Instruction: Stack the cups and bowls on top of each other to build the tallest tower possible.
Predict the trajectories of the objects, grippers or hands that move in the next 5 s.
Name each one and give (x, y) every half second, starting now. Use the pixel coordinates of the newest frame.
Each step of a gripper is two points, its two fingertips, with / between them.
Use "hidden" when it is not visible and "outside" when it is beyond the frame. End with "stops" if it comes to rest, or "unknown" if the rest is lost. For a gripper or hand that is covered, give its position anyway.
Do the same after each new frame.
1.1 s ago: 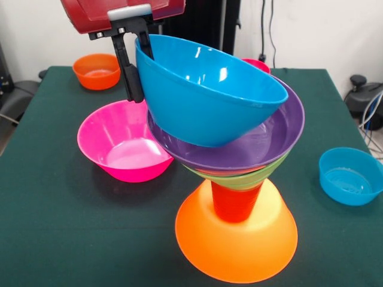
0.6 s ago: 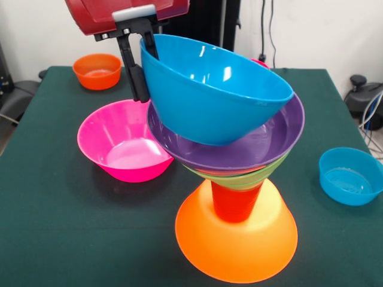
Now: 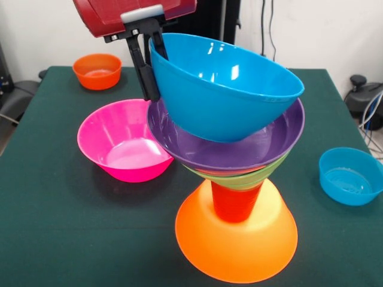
large blue bowl: (224, 88) (228, 88) (230, 88) (233, 87) (238, 86) (238, 86) (238, 87) (231, 110) (232, 114) stops
gripper: (166, 95)/(166, 95) (170, 96)/(170, 96) (171, 96)/(171, 96) (174, 96)/(174, 96) (179, 95)/(179, 95) (178, 94)/(178, 94) (178, 94)/(178, 94) (200, 87)/(160, 99) (203, 86)/(163, 98) stops

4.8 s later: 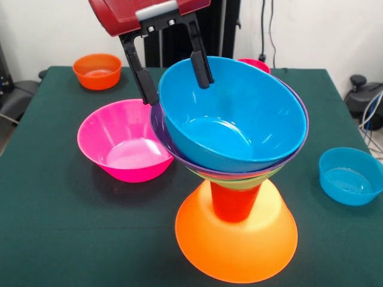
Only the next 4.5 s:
large blue bowl: (232, 114) (239, 115) (238, 116) (240, 117) (230, 129) hidden hidden hidden hidden hidden
purple bowl: (229, 124) (231, 124) (231, 125) (234, 126) (230, 137) hidden hidden hidden hidden hidden
green bowl: (233, 151) (233, 151) (233, 151) (234, 152) hidden (183, 285) hidden hidden hidden hidden
ribbed orange cup: (235, 194) (235, 194) (235, 194) (235, 194) (234, 195) (208, 236) (148, 268) (95, 268) (44, 264) (12, 252)
gripper: (203, 86)/(163, 98) (210, 86)/(170, 99) (208, 86)/(168, 99) (210, 88)/(170, 100) (203, 88)/(164, 99) (186, 79)/(146, 88) (171, 76)/(130, 84) (133, 87)/(89, 94) (63, 160)/(15, 169) (24, 196)/outside

